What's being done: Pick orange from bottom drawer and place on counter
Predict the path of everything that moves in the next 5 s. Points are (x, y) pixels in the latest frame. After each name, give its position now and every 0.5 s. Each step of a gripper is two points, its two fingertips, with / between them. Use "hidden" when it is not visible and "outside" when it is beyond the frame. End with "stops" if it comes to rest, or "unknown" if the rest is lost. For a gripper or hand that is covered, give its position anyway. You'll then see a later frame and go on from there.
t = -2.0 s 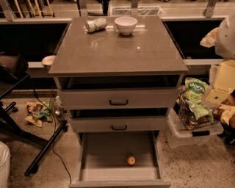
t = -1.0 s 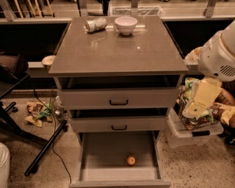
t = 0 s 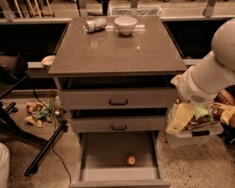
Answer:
robot gripper with yellow fingers: (167, 132)/(171, 82) (161, 138)/(165, 90) (155, 144)/(159, 99) (149, 150)/(153, 108) (146, 155)/(149, 116) (142, 160)/(145, 123) (140, 163)/(143, 127) (138, 170)/(141, 135) (135, 173)/(138, 141) (134, 172)/(138, 141) (133, 171)/(138, 142)

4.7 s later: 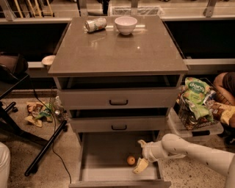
orange: (131, 160) (131, 160) (131, 160) (131, 160) (131, 160) (131, 160) (131, 160) (131, 160) (131, 160) (133, 160) (136, 159)
robot gripper with yellow fingers: (134, 172)/(138, 141) (132, 171)/(137, 142) (130, 170)/(137, 143) (127, 170)/(135, 144) (126, 171)/(135, 145) (126, 171)/(135, 147) (125, 170)/(134, 149) (126, 167)/(132, 152) (127, 164)/(130, 155) (129, 163)/(132, 154) (131, 163)/(134, 153)

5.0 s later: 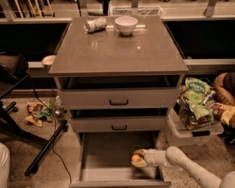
orange: (136, 159) (138, 157) (143, 153) (147, 148) (148, 146) (155, 136) (163, 127) (165, 124) (172, 114) (180, 101) (184, 94)
robot gripper with yellow fingers: (131, 163)/(134, 153) (133, 161)/(136, 151) (138, 157)/(140, 146) (142, 153)/(144, 141) (143, 151)/(145, 139) (150, 142)/(152, 129) (157, 133)/(159, 119) (159, 130)/(160, 117) (166, 119)/(167, 106) (174, 107)/(174, 92) (177, 100)/(178, 85)

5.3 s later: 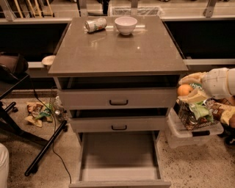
orange: (185, 91) (187, 70) (189, 62) (185, 58) (176, 50) (167, 44) (165, 44) (157, 45) (153, 43) (148, 42) (146, 42)
robot gripper with yellow fingers: (178, 98)/(179, 83) (179, 77)/(182, 62) (181, 69)/(184, 54) (176, 63)/(180, 49) (167, 54)/(172, 42) (159, 47)/(165, 37) (156, 47)/(163, 37) (149, 46)/(157, 38) (145, 44)/(153, 37) (141, 41)/(149, 36) (138, 41)/(147, 36)

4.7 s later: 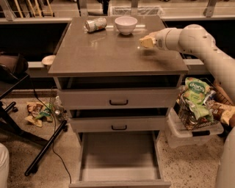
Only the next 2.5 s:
robot gripper with yellow fingers: (140, 40)/(148, 36) (138, 41)/(147, 37) (136, 42)/(146, 37) (138, 42)/(148, 37) (136, 45)/(153, 36) (133, 48)/(157, 36)

